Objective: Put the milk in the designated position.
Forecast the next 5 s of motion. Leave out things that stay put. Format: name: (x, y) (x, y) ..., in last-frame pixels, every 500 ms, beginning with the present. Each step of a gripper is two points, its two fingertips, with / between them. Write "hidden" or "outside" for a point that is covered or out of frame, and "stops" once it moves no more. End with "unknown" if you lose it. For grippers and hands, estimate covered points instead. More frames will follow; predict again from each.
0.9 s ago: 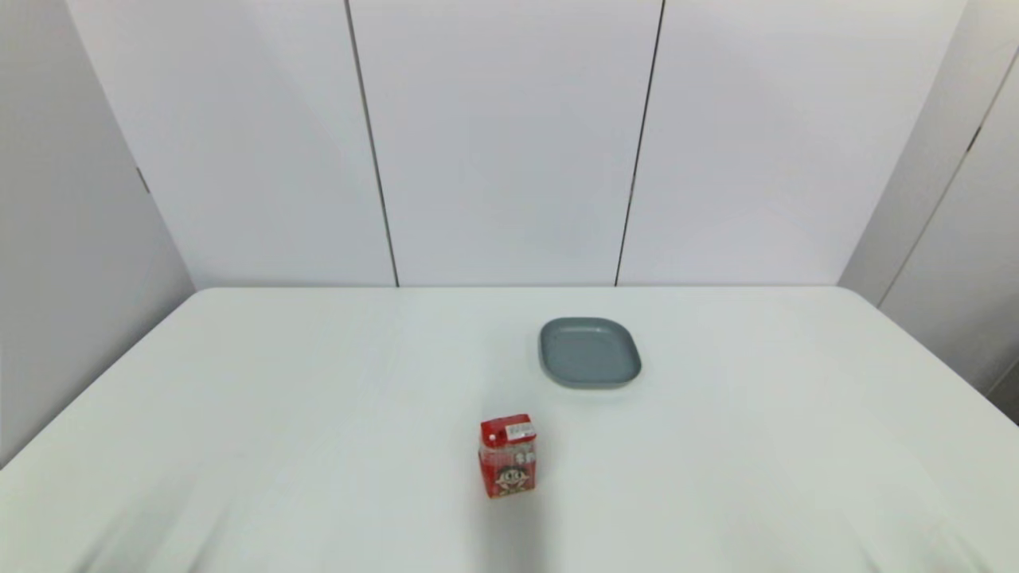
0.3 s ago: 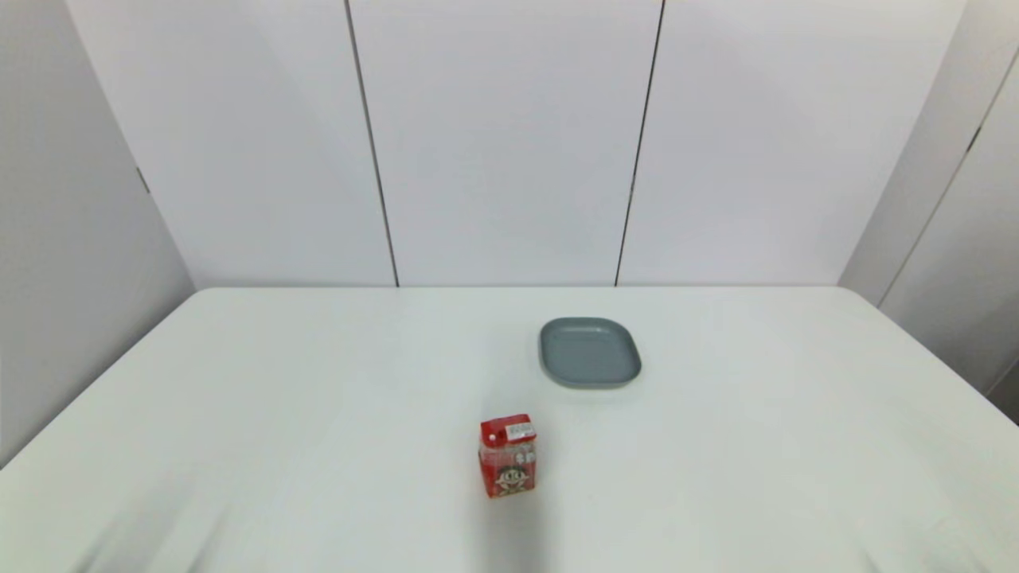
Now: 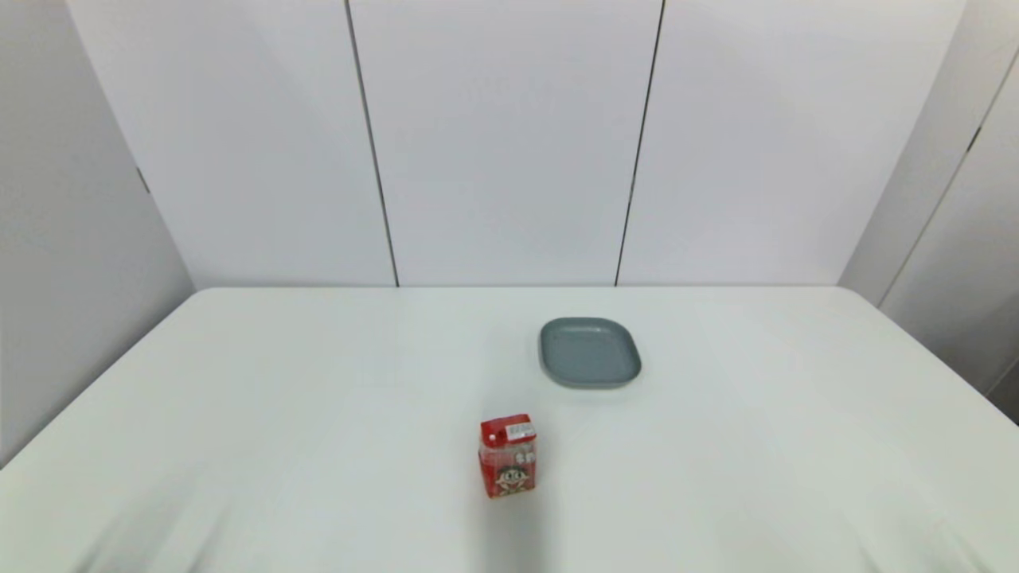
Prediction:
red milk carton: (508, 455) (508, 455) (508, 455) (508, 455) (508, 455) (508, 455) (508, 455) (504, 431) (498, 390) (494, 331) (524, 239)
robot's left gripper: outside outside outside outside (195, 408)/(261, 491) (436, 376)/(464, 470) (512, 394)/(538, 481) (513, 416)/(532, 477) (504, 429)/(510, 445) (500, 325)/(507, 337) (527, 229)/(536, 238)

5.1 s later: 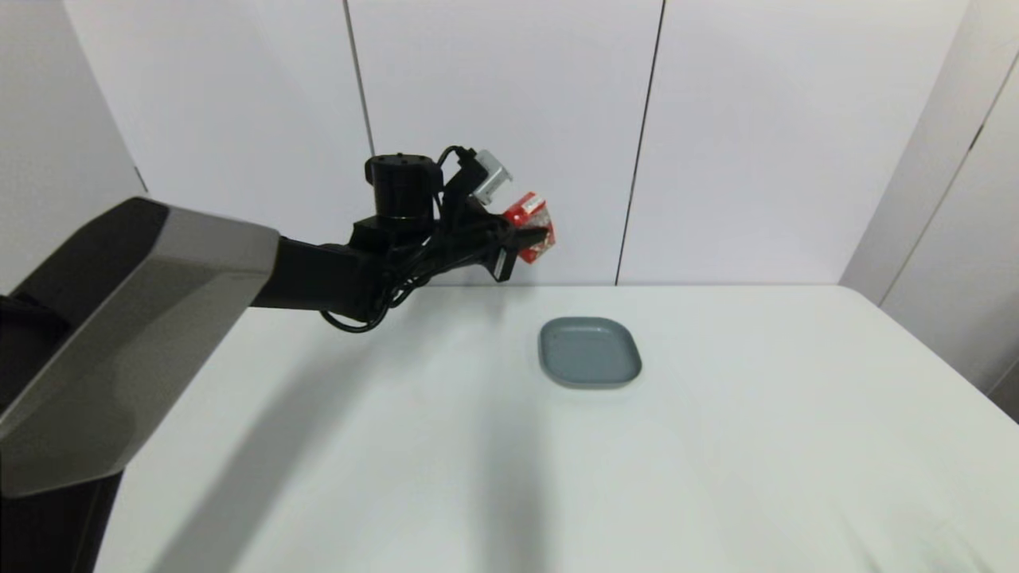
red milk carton: (529, 228) (560, 250) (558, 270) (564, 285) stops
robot's left gripper: (532, 223)/(541, 232) (560, 242)/(569, 250) (558, 271)/(566, 279) (554, 271)/(568, 285) (546, 265)/(574, 293) (538, 245)/(572, 277) (487, 252)/(528, 287) (302, 243)/(372, 284) outside/(111, 353) outside/(26, 508) outside

